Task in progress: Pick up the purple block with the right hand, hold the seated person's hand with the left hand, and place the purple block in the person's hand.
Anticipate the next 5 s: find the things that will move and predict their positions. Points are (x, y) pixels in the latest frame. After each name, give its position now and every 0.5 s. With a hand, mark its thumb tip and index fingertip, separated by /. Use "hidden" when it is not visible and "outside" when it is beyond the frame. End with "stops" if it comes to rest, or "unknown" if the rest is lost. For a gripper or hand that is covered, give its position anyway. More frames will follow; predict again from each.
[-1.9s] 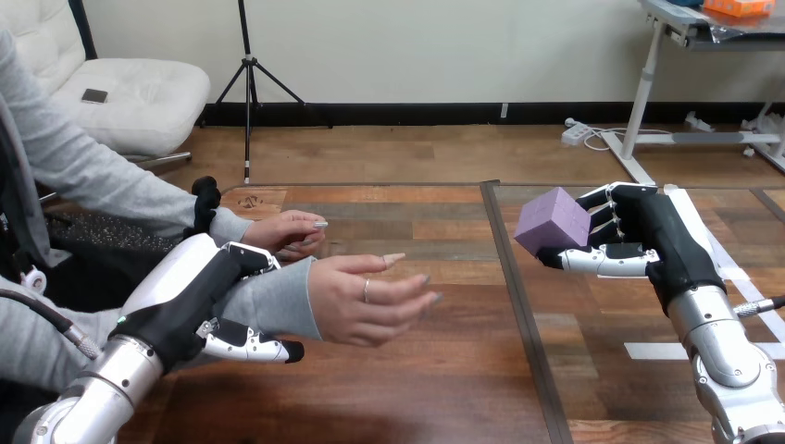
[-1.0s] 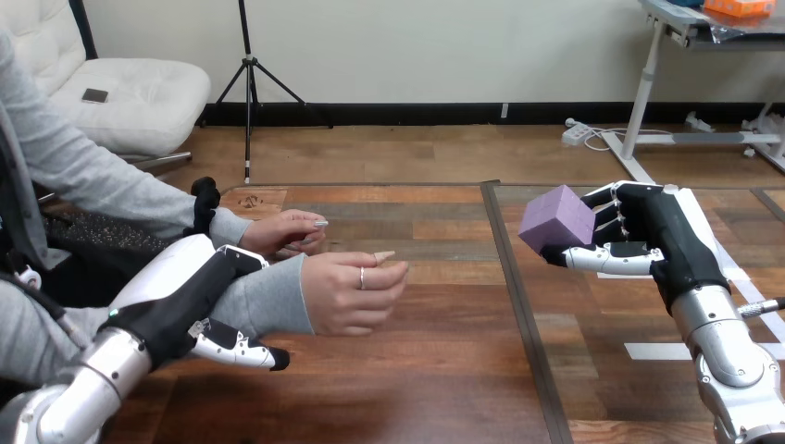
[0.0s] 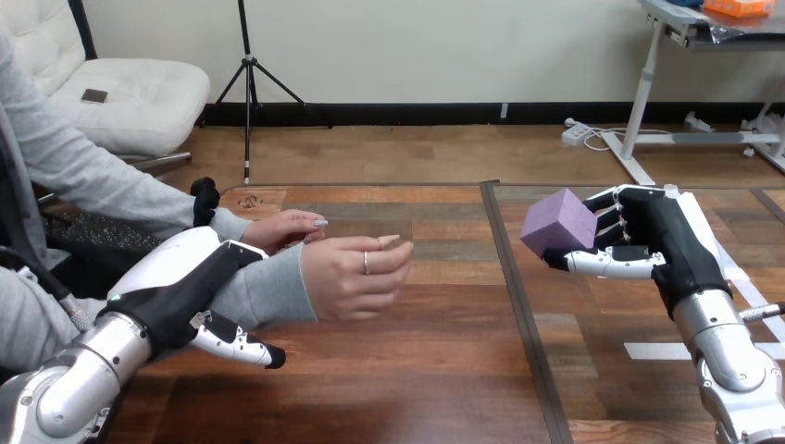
left robot hand: (282, 359)/(271, 278) (281, 356)/(269, 275) (283, 348)/(268, 269) (283, 343)/(267, 267) (284, 339)/(266, 265) stops

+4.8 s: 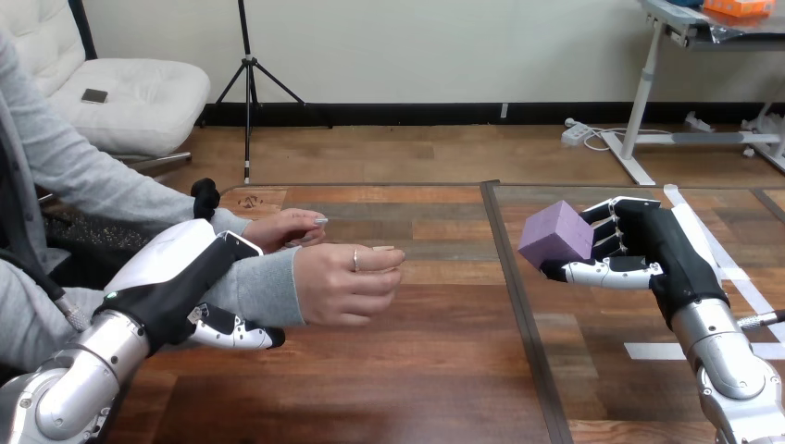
purple block: (556, 237) (556, 235) (557, 233) (537, 235) (521, 238) (509, 241) (500, 243) (489, 242) (478, 241) (468, 241) (459, 244)
left robot hand: (282, 337)/(267, 271) (283, 337)/(267, 271) (283, 336)/(267, 271) (285, 336)/(269, 271) (285, 341)/(271, 275) (287, 345)/(274, 278) (294, 343)/(280, 275) (304, 335)/(288, 269) (311, 328)/(292, 263) (318, 322)/(297, 258) (324, 316)/(304, 254)
right robot hand: (542, 267)/(562, 224) (543, 265)/(562, 223) (543, 262)/(563, 221) (522, 265)/(545, 223) (507, 266)/(529, 226) (495, 268)/(517, 229) (486, 271)/(508, 232) (474, 271)/(497, 231) (464, 272)/(486, 230) (453, 272)/(475, 230) (443, 272)/(466, 233)
human hand on the right: (391, 248)/(404, 254) (391, 247)/(402, 253) (390, 247)/(401, 251) (391, 247)/(402, 253) (386, 269)/(398, 282) (385, 283)/(401, 301) (391, 264)/(421, 287) (395, 233)/(444, 257) (396, 231)/(457, 246) (400, 231)/(469, 235) (411, 238)/(475, 224)

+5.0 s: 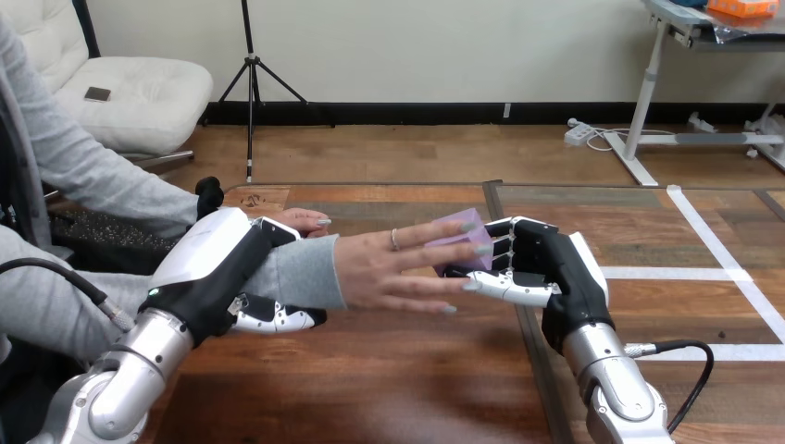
purple block: (459, 244) (442, 241) (432, 237) (430, 235) (430, 233) (430, 233) (427, 235) (424, 224) (427, 206) (432, 191) (432, 187)
left robot hand: (324, 316)/(304, 254) (330, 314)/(309, 250) (333, 311)/(312, 249) (334, 311)/(313, 249) (335, 311)/(313, 249) (335, 310)/(313, 249) (334, 311)/(313, 248) (337, 303)/(321, 236) (353, 293)/(337, 221) (369, 287)/(349, 213) (373, 288)/(351, 214)
right robot hand: (443, 272)/(466, 233) (439, 272)/(451, 228) (436, 271)/(441, 224) (436, 270)/(439, 223) (437, 268)/(439, 220) (437, 268)/(438, 218) (435, 269)/(436, 221) (430, 264)/(434, 219) (429, 251)/(436, 218) (436, 238)/(438, 221) (445, 232)/(438, 224)
human hand on the right: (411, 238)/(475, 224) (411, 234)/(475, 222) (409, 234)/(460, 222) (407, 234)/(450, 224) (407, 232)/(449, 222) (406, 231)/(448, 220) (404, 232)/(445, 222) (399, 221)/(443, 210) (399, 204)/(445, 191) (400, 193)/(450, 178) (398, 191)/(451, 175)

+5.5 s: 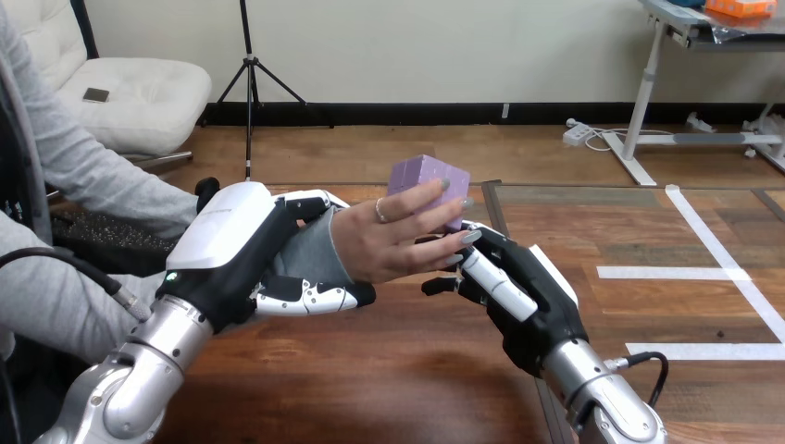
purple block: (428, 194) (427, 205) (426, 217) (424, 228) (387, 276) (350, 323) (322, 314) (316, 311) (313, 312) (303, 312) (293, 312)
left robot hand: (373, 293)/(352, 220) (369, 298)/(348, 224) (365, 304)/(344, 229) (362, 309)/(340, 233) (340, 303)/(338, 230) (317, 298)/(336, 227) (301, 303)/(330, 228) (282, 303)/(318, 223) (273, 299)/(317, 222) (263, 294)/(316, 220) (253, 288)/(314, 216)
right robot hand: (453, 233)/(439, 231) (463, 237)/(444, 234) (474, 241)/(449, 237) (485, 245)/(454, 240) (519, 249)/(474, 240) (554, 253)/(494, 240) (600, 255)/(512, 235) (615, 251)/(517, 225) (620, 252)/(513, 222) stops
human hand on the right: (395, 196)/(446, 184) (392, 203)/(447, 202) (390, 210)/(447, 221) (388, 217)/(448, 239) (354, 265)/(410, 290) (321, 313)/(372, 342) (295, 304)/(345, 328) (296, 291)/(343, 322) (292, 291)/(340, 320) (281, 293)/(330, 321) (270, 295)/(320, 321)

